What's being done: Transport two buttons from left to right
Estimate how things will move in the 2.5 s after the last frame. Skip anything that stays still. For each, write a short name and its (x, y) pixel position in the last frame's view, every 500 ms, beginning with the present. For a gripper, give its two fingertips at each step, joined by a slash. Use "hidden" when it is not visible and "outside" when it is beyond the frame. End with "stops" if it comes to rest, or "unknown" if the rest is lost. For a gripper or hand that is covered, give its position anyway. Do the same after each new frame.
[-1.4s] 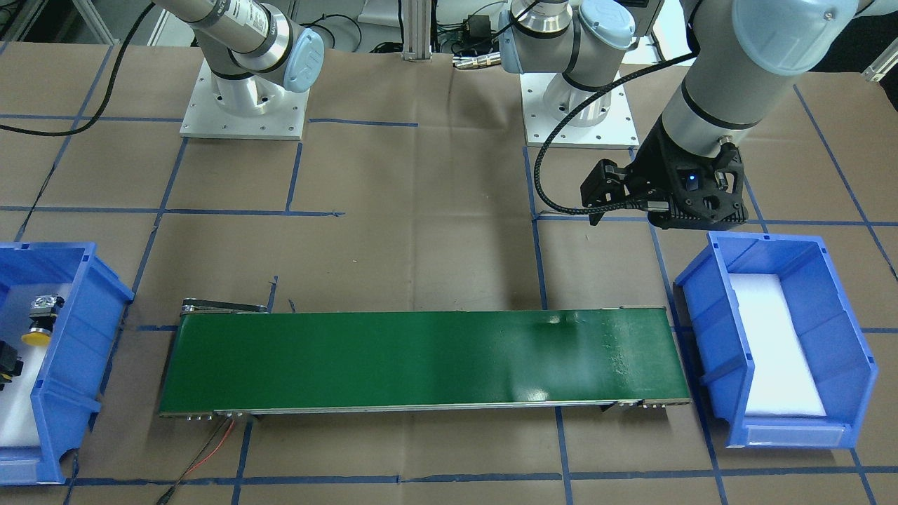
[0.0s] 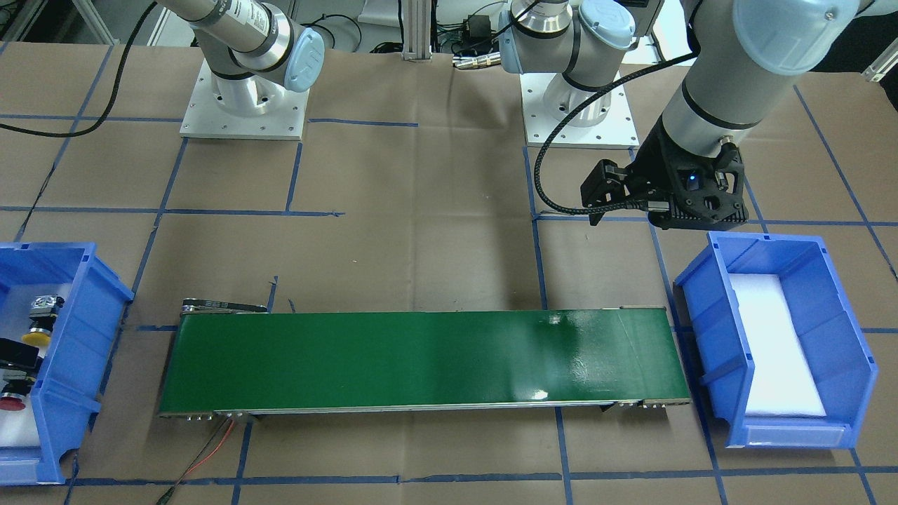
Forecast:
robot's right gripper: (37, 367)/outside outside (29, 264)/outside (194, 196)/(123, 193) (249, 186)/(180, 179) (262, 180)/(193, 175)

